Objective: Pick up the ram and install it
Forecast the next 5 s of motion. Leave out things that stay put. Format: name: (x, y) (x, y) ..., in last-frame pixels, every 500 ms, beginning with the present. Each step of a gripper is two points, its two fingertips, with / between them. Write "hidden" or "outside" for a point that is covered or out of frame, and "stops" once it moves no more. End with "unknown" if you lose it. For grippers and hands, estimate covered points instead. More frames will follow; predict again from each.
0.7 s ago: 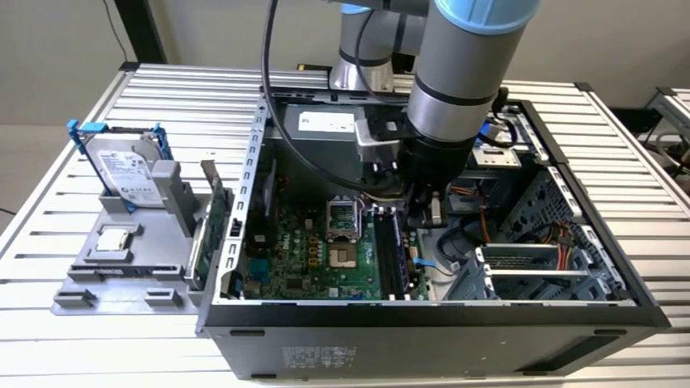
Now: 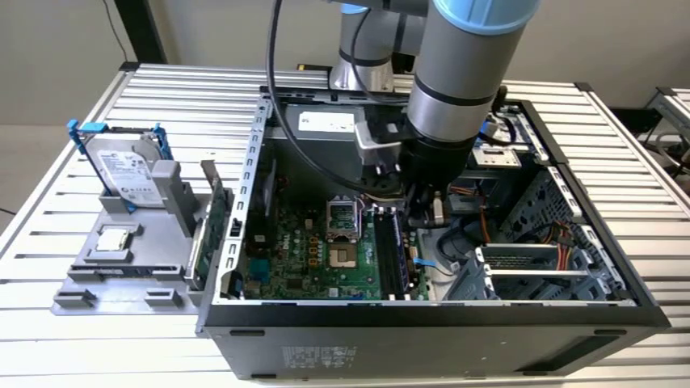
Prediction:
gripper: (408, 227)/(408, 227) (409, 227)/(409, 227) (408, 227)/(408, 227) (404, 230)/(404, 230) (403, 231)/(403, 231) (402, 230)/(402, 230) (402, 231)/(402, 231) (403, 234)/(403, 234) (405, 237)/(405, 237) stops

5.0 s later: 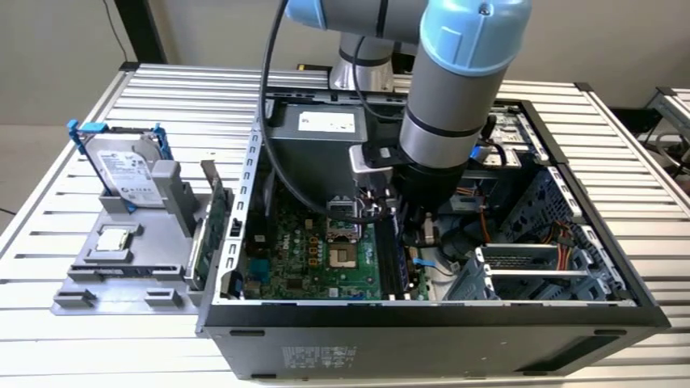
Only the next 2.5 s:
gripper: (404, 243)/(404, 243) (403, 245)/(403, 245) (405, 239)/(405, 239) (408, 230)/(408, 230) (412, 220)/(412, 220) (413, 216)/(413, 216)

